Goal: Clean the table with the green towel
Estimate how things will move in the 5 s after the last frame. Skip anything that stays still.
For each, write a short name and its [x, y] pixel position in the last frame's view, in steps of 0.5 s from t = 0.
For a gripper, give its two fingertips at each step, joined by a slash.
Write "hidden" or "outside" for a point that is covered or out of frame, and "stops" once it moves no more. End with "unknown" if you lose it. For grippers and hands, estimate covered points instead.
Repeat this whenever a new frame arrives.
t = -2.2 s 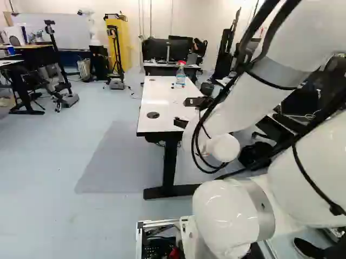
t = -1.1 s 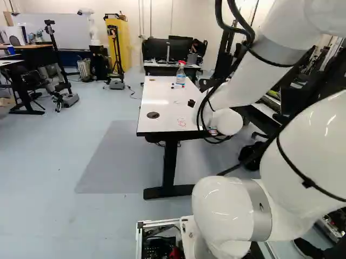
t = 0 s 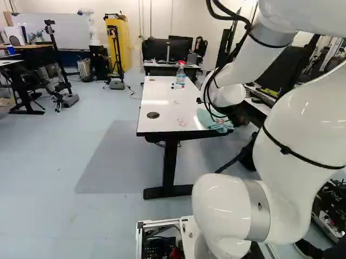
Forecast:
green towel: [214, 120] [214, 120] [214, 120] [214, 120] [214, 120] [216, 120] [216, 120] [214, 120] [209, 118] [205, 117] [198, 117]
robot's right gripper: [200, 103]/[222, 105] [203, 106]/[225, 109] [206, 110]/[227, 114] [206, 110]/[227, 114] [206, 114]/[226, 118] [205, 116]/[226, 120] [211, 119]/[218, 120] [214, 118]/[216, 118] [211, 113]/[214, 113] [205, 111]/[207, 111] [197, 111]/[200, 111]

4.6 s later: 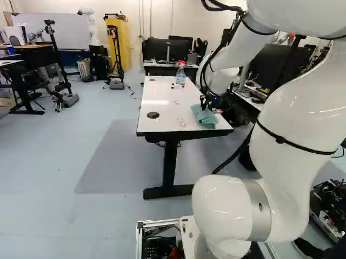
green towel: [204, 117] [197, 117] [190, 116] [190, 119] [189, 120] [188, 120] [187, 120] [185, 122] [184, 125] [183, 125] [184, 122]
robot's right gripper: [203, 111]/[206, 111] [195, 111]/[198, 111] [188, 111]/[191, 111] [188, 114]/[190, 114] [187, 118]/[190, 118] [188, 120]/[190, 120] [184, 119]/[187, 119] [177, 120]/[180, 120] [179, 125]/[182, 124] [187, 124]/[189, 124] [189, 120]/[192, 121]

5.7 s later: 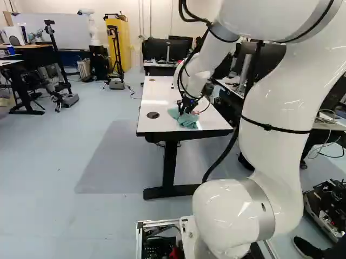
green towel: [184, 118] [178, 118] [177, 122] [182, 125] [188, 125] [192, 125] [194, 126] [199, 127] [204, 127] [207, 127] [204, 119]
robot's right gripper: [181, 116]/[184, 116] [175, 117]/[177, 117] [174, 122]/[177, 121] [180, 124]/[183, 123] [188, 123]/[191, 123] [191, 123]/[193, 123] [192, 121]/[195, 121] [198, 123]/[201, 124] [205, 123]/[208, 124] [205, 122]/[208, 122] [204, 113]/[207, 114]

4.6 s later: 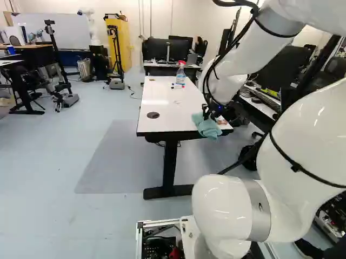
green towel: [207, 126] [204, 117] [200, 111] [195, 108] [190, 105] [187, 106] [184, 107] stops
robot's right gripper: [205, 121]/[208, 121] [204, 111]/[207, 112] [200, 107]/[203, 107] [195, 103]/[198, 103] [188, 100]/[191, 100] [183, 98]/[185, 98] [183, 101]/[185, 101] [182, 106]/[184, 106] stops

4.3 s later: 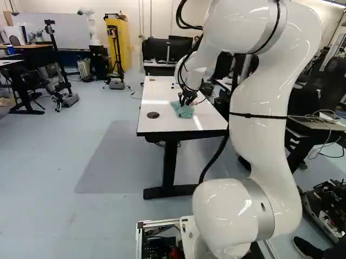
green towel: [183, 110] [182, 108] [182, 107] [180, 105] [176, 103] [172, 104] [172, 106] [177, 108] [182, 107] [183, 105] [181, 102]
robot's right gripper: [182, 108]/[184, 108] [182, 109]/[185, 109] [182, 106]/[184, 106] [180, 103]/[182, 103] [174, 101]/[176, 101] [169, 102]/[171, 102] [169, 105]/[172, 105] [175, 107]/[178, 107] [182, 106]/[184, 106] [182, 103]/[184, 104] [179, 101]/[181, 101]

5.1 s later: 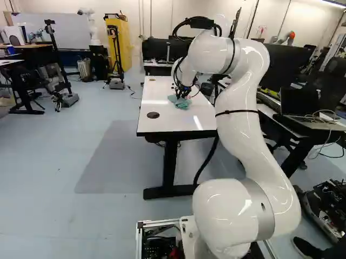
green towel: [180, 101] [175, 101] [171, 101] [169, 103] [169, 106] [175, 108] [181, 110] [182, 110] [185, 108] [186, 112] [187, 112]
robot's right gripper: [178, 100]/[181, 100] [173, 99]/[175, 99] [167, 99]/[169, 99] [165, 102]/[167, 102] [167, 105]/[169, 105] [172, 107]/[175, 107] [179, 109]/[182, 109] [181, 108]/[184, 108] [184, 105]/[186, 105] [185, 109]/[188, 109] [186, 110]/[188, 110]

